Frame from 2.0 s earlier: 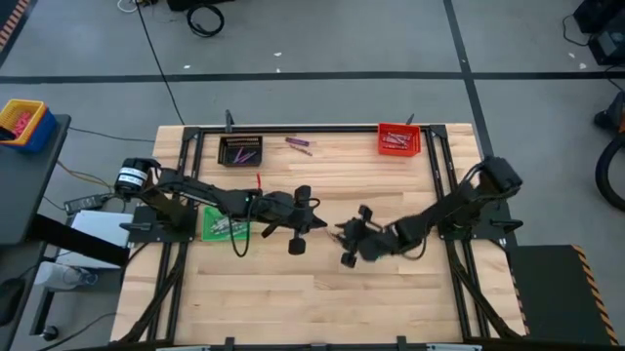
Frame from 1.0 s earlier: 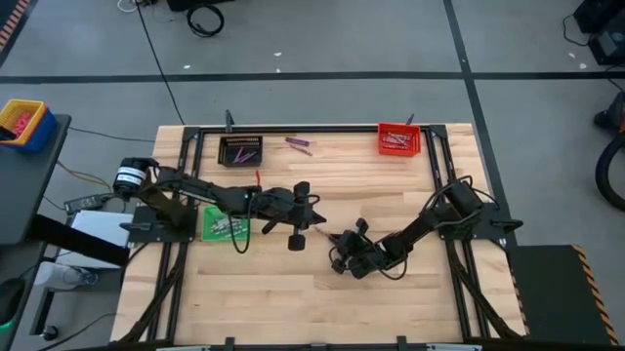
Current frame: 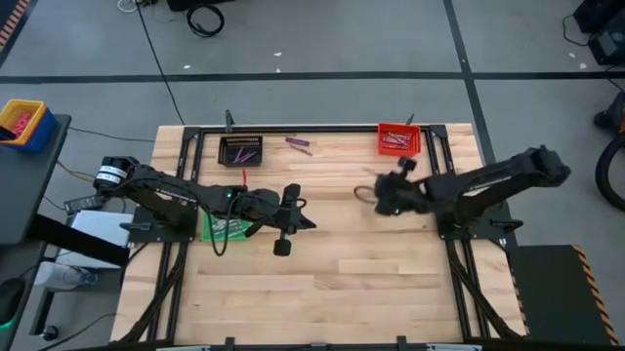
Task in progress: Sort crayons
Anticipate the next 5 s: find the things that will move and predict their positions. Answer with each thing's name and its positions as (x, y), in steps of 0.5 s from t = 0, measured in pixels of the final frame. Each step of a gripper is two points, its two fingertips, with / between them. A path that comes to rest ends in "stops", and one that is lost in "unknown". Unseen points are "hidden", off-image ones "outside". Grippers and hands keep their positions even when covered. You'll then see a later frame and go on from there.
pink crayon: (373, 174) (379, 147) hidden hidden (396, 139) stops
pink crayon: (301, 150) (301, 150) (301, 150) (301, 150) (301, 150) (301, 150) (301, 150) (301, 150) (301, 153) (324, 172) (351, 186)
robot's left gripper: (316, 226)/(316, 226) (316, 226)/(316, 226) (317, 225)/(317, 225) (313, 224)/(313, 224) (306, 167)/(307, 169) (307, 148)/(307, 158) (304, 144)/(305, 152) (303, 150)/(303, 157) (301, 154)/(301, 155) (315, 163)/(316, 164) (348, 187)/(348, 188)
robot's right gripper: (375, 179)/(376, 177) (399, 155)/(400, 153) (397, 140)/(399, 137) (397, 136)/(401, 131) (351, 167)/(353, 161) (349, 192)/(350, 185) (349, 192)/(350, 185) (349, 192)/(350, 184) (349, 195)/(350, 187) (355, 223)/(353, 214) (356, 220)/(355, 210)

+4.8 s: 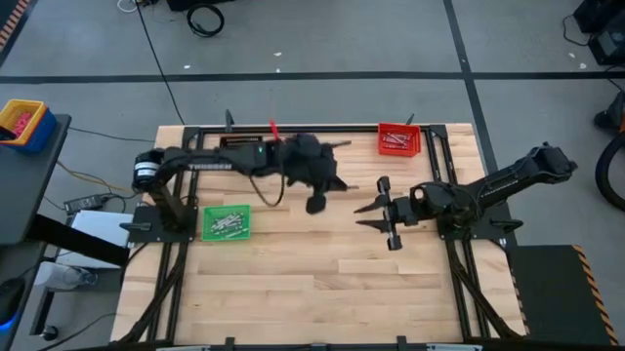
pink crayon: (347, 187) (358, 184) (368, 187) (374, 200) (376, 204) (377, 203) hidden hidden hidden hidden hidden
robot's left gripper: (344, 185)/(344, 186) (355, 180)/(355, 181) (367, 185)/(367, 187) (374, 205)/(374, 207) (377, 204)/(377, 206) (369, 194)/(369, 201) (317, 218)/(317, 229) (313, 216)/(314, 226) (314, 223)/(314, 233) (314, 222)/(315, 232) (307, 165)/(310, 173)
robot's right gripper: (356, 224)/(354, 215) (358, 212)/(360, 203) (361, 201)/(364, 191) (361, 215)/(361, 203) (361, 210)/(361, 200) (361, 202)/(361, 199) (368, 171)/(369, 169) (385, 143)/(387, 142) (398, 137)/(399, 135) (402, 139)/(404, 136) (373, 141)/(377, 135)

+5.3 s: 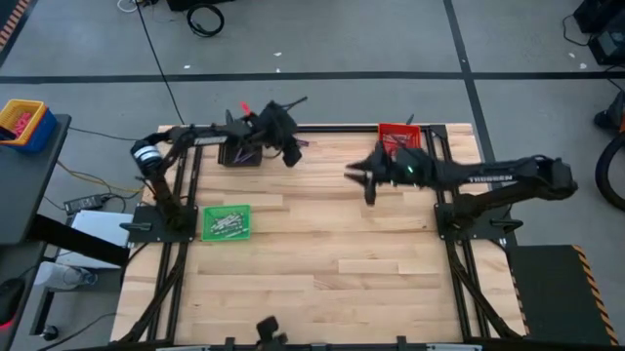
purple crayon: (298, 140) (298, 140) (298, 140) (298, 145) (296, 153) (295, 162) (297, 167) (300, 175) (301, 181) stops
purple crayon: (297, 142) (297, 142) (297, 142) (296, 150) (295, 157) (293, 164) (293, 172) (294, 181) (294, 187) stops
robot's left gripper: (298, 142)/(302, 148) (303, 132)/(305, 140) (296, 138)/(298, 147) (297, 149)/(298, 158) (297, 162)/(298, 171) (295, 165)/(297, 174) (297, 158)/(299, 168) (307, 169)/(309, 178) (315, 172)/(318, 182) (310, 175)/(313, 184) (309, 178)/(311, 182)
robot's right gripper: (345, 169)/(347, 162) (344, 184)/(346, 176) (344, 184)/(345, 176) (344, 185)/(345, 176) (344, 189)/(345, 181) (347, 194)/(347, 185) stops

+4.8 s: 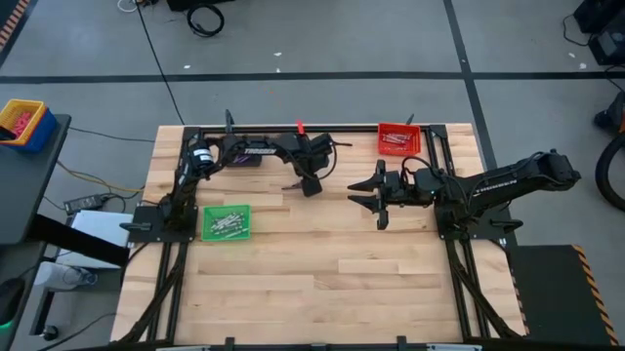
purple crayon: (302, 182) (302, 180) (293, 173) hidden hidden (239, 156) hidden hidden hidden hidden hidden
purple crayon: (294, 187) (294, 187) (294, 187) (294, 187) (294, 187) (294, 187) (294, 187) (294, 187) (294, 187) (290, 183) (274, 175)
robot's left gripper: (309, 177)/(312, 185) (309, 178)/(310, 180) (305, 173)/(305, 175) (271, 146)/(271, 148) (246, 148)/(246, 150) (246, 150)/(247, 154) (280, 154)/(282, 162) (300, 181)/(301, 189) (297, 184)/(298, 191) (297, 187)/(297, 187) (268, 165)/(268, 166)

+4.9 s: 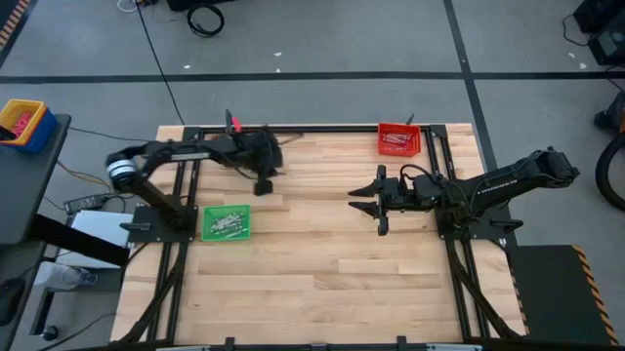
purple crayon: (274, 175) hidden hidden (244, 157) stops
robot's left gripper: (278, 173)/(278, 175) (245, 146)/(245, 147) (245, 144)/(249, 150) (243, 142)/(248, 150) (232, 157)/(235, 165) (235, 174)/(237, 184) (242, 188)/(242, 199) (241, 211)/(239, 218) (246, 211)/(246, 212) stops
robot's right gripper: (348, 203)/(348, 194) (348, 200)/(348, 191) (348, 200)/(348, 191) (359, 199)/(358, 190) (382, 198)/(381, 189) (393, 185)/(394, 177) (389, 203)/(389, 197) stops

